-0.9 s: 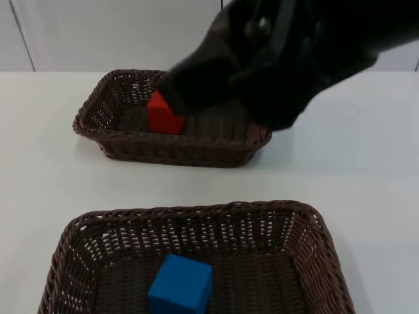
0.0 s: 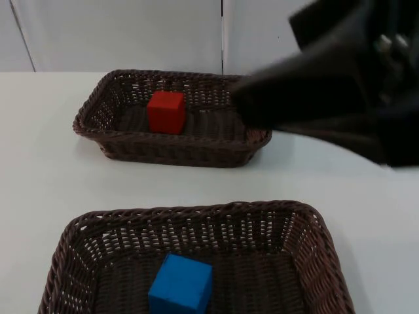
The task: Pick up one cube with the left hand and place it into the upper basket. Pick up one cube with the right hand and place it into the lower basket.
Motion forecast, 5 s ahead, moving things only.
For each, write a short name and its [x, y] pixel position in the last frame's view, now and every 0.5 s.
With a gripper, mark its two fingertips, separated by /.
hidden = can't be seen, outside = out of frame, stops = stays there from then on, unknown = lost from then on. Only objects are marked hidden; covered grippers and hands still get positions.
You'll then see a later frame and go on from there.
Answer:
robot's right gripper: [266, 90]/[308, 38] [380, 120]/[407, 56] outside outside outside outside outside outside outside outside outside

